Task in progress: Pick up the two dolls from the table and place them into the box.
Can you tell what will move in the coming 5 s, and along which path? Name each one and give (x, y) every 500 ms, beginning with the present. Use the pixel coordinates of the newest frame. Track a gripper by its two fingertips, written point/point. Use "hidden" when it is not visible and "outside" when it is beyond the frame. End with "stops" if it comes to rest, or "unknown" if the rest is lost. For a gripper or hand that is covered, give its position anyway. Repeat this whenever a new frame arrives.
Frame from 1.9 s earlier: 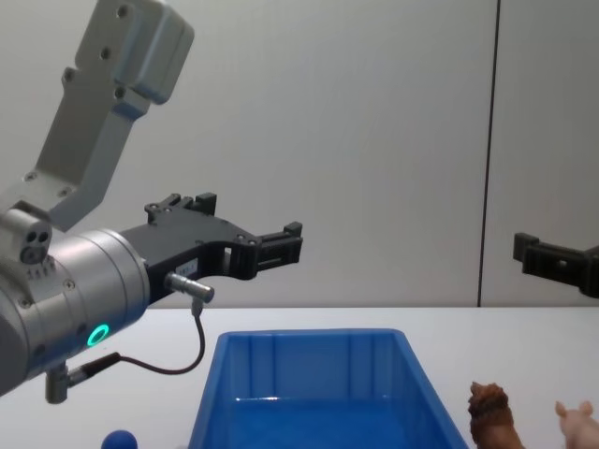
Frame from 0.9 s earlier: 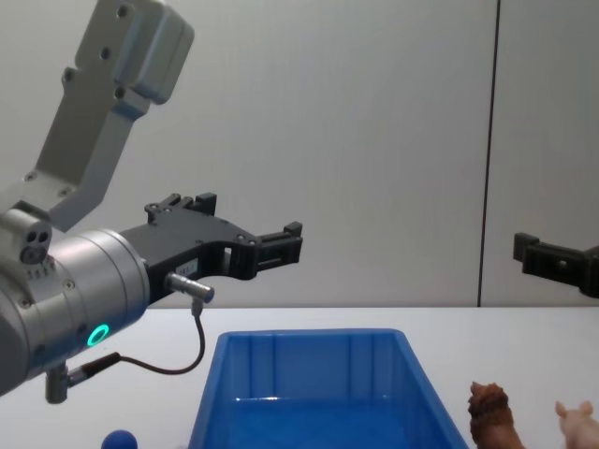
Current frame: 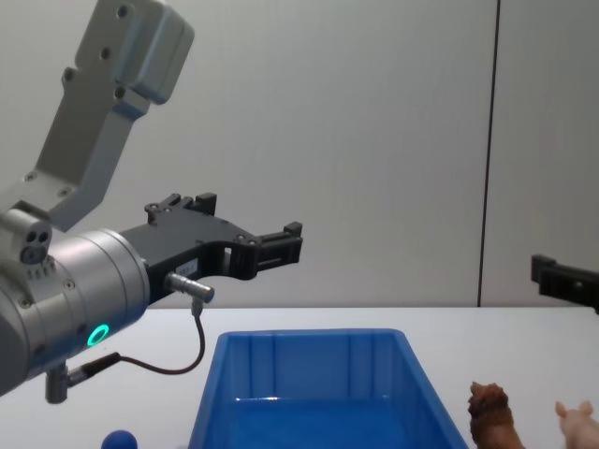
pink toy pig: (586, 435) (586, 435) (586, 435) (586, 435) (586, 435) (584, 422) (560, 368) (484, 306) (350, 377) (282, 441) (271, 444)
robot's right gripper: (535, 271)/outside (555, 323)/outside (565, 387)/outside (572, 440)/outside outside outside (558, 386)/(591, 376) (478, 312)/(509, 302) (366, 304)/(400, 292) (324, 332)/(392, 305) (371, 328)/(448, 299)

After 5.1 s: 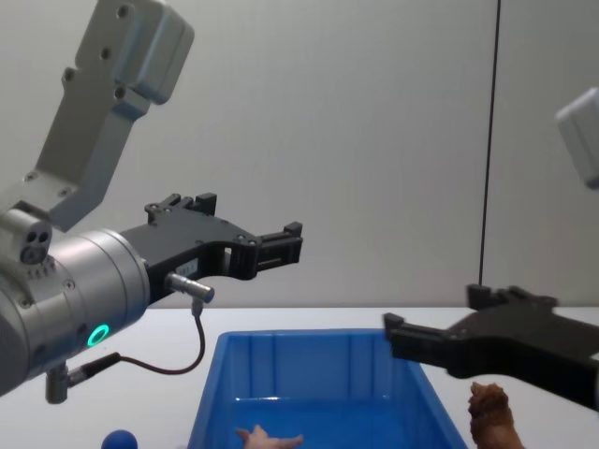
brown toy lion: (497, 427) (497, 427) (497, 427) (497, 427) (499, 427) (506, 423) (455, 362) (403, 302) (316, 433) (337, 447) (337, 447)
robot's right gripper: (385, 328)/(464, 299) (450, 349)/(534, 322) (470, 404)/(555, 377) (475, 447)/(553, 424) outside outside (487, 369)/(511, 362) (409, 302)/(432, 296) (351, 303)/(395, 292) (360, 299)/(436, 280) (437, 301)/(519, 284)

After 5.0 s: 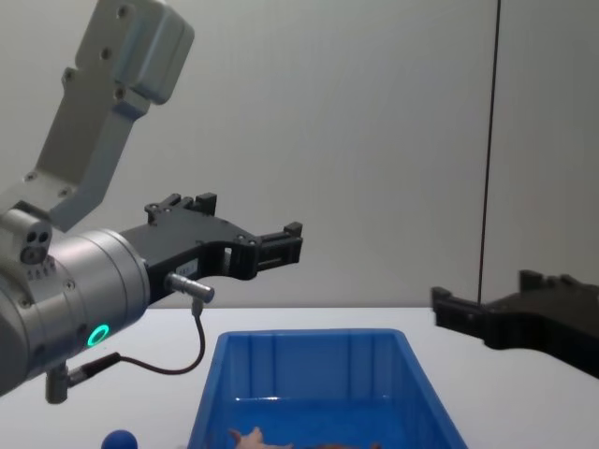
blue rounded toy: (120, 445) (120, 445) (120, 445) (120, 445) (120, 445) (120, 445) hidden (120, 445) (122, 444) (134, 383) (148, 307)
robot's left gripper: (210, 205)/(290, 234) (210, 205)/(290, 235) (171, 225)/(250, 255) (111, 268)/(189, 298) (81, 323)/(157, 353) (74, 368)/(147, 397) (73, 402)/(145, 431) (91, 426)/(135, 445) (107, 432)/(127, 441) (123, 384)/(137, 390) (129, 285)/(138, 289)
robot's right gripper: (437, 301)/(519, 284) (480, 309)/(567, 294) (494, 311)/(582, 296) (498, 312)/(587, 297) stops

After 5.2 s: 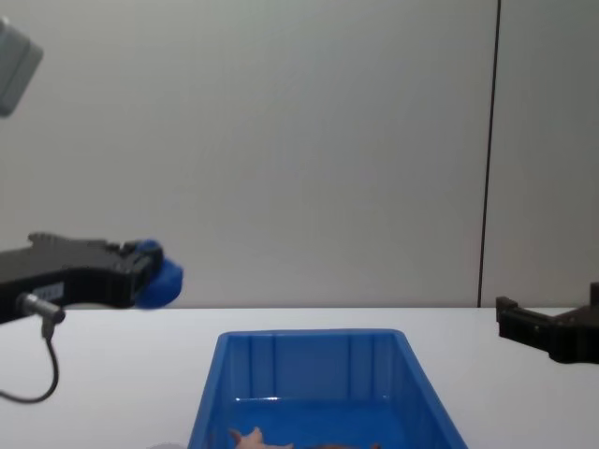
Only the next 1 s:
blue rounded toy: (153, 277) (220, 228) (303, 328)
robot's left gripper: (142, 253)/(149, 256) (204, 197)/(211, 199) (257, 180)/(289, 191)

